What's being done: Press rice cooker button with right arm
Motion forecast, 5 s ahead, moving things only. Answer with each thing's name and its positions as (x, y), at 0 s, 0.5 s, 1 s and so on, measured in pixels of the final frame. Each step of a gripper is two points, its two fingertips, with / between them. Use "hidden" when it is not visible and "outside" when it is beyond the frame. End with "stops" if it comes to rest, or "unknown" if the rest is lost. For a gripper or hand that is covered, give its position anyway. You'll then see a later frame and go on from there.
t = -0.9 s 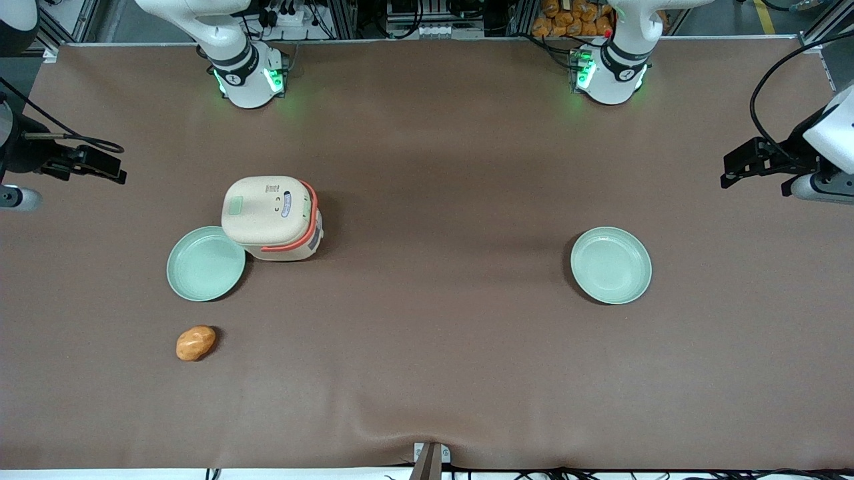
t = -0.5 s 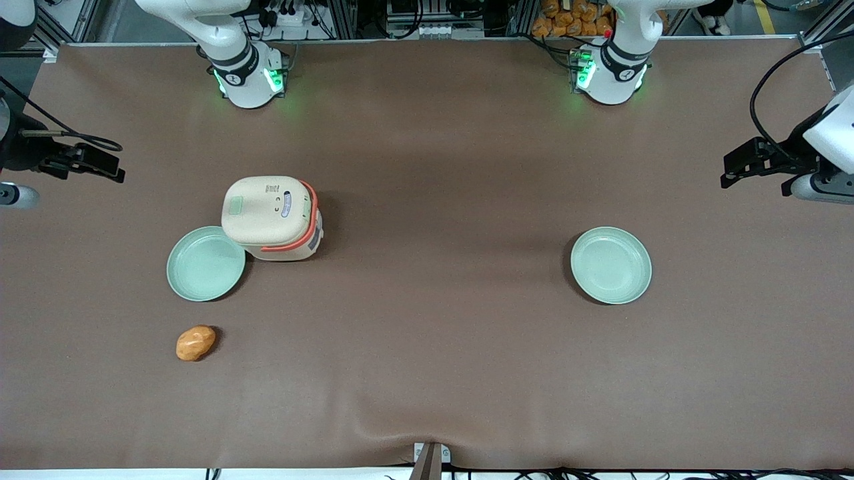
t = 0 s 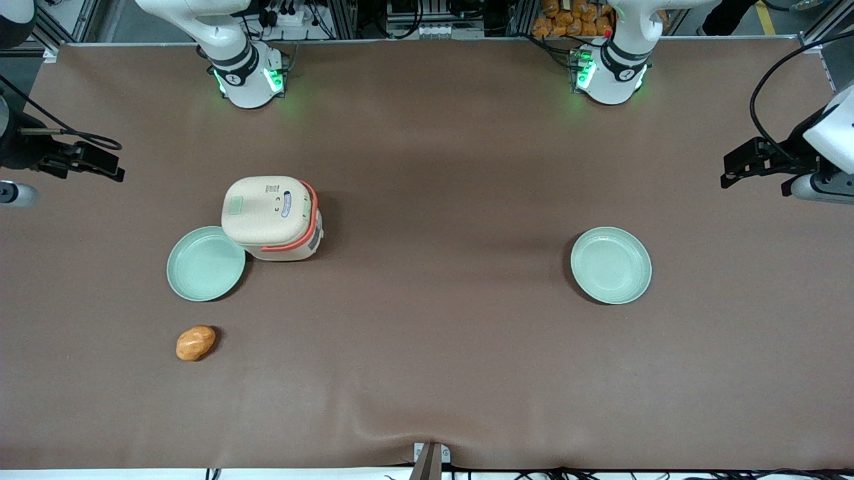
gripper: (71, 174)/(122, 177) (77, 174)/(128, 176) (110, 174)/(161, 172) (166, 175)/(187, 173) (208, 174)/(217, 173) (224, 190)/(226, 190) (228, 199)/(231, 199) (231, 202)/(234, 202) (233, 204)/(236, 203) (224, 207)/(237, 205) (185, 189)/(217, 185)

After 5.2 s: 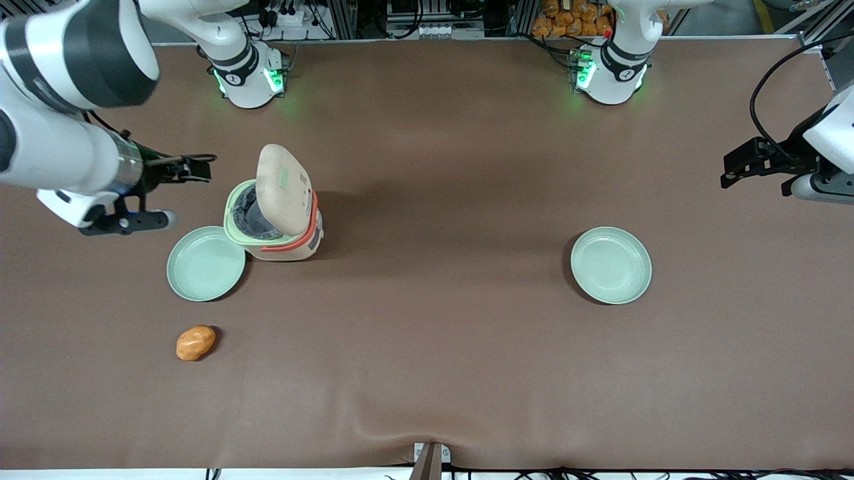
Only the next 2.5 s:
gripper: (158, 182)/(205, 177) (111, 154)/(165, 150) (74, 159)/(129, 158) (56, 177)/(109, 180) (60, 179)/(112, 182) (65, 185)/(117, 188)

